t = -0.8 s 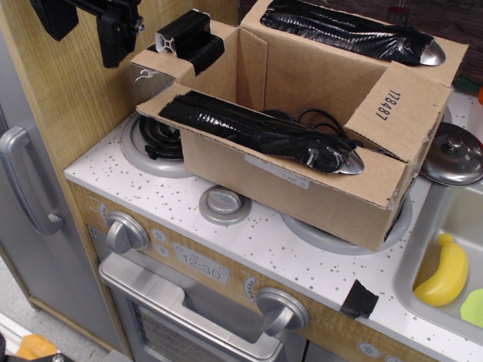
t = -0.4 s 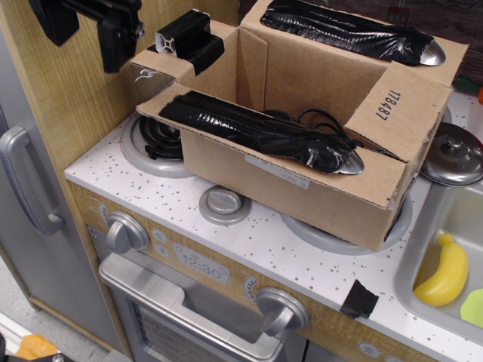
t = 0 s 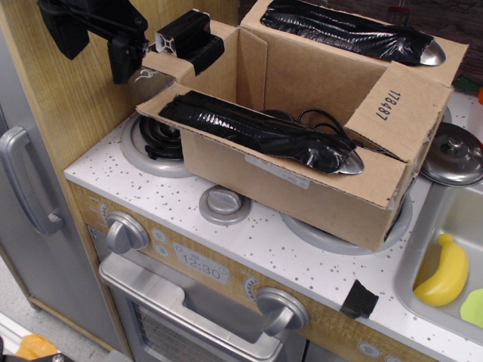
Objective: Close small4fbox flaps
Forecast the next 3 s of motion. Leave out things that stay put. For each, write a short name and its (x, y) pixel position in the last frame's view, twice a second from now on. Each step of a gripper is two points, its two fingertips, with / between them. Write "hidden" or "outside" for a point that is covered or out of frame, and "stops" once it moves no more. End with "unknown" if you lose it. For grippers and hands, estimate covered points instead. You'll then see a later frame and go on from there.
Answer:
black robot gripper: (74, 56)/(122, 81) (82, 66)/(128, 89) (89, 66)/(134, 89) (97, 45)/(143, 74) (112, 12)/(162, 44) (160, 28)/(209, 52) (184, 60)/(232, 80)

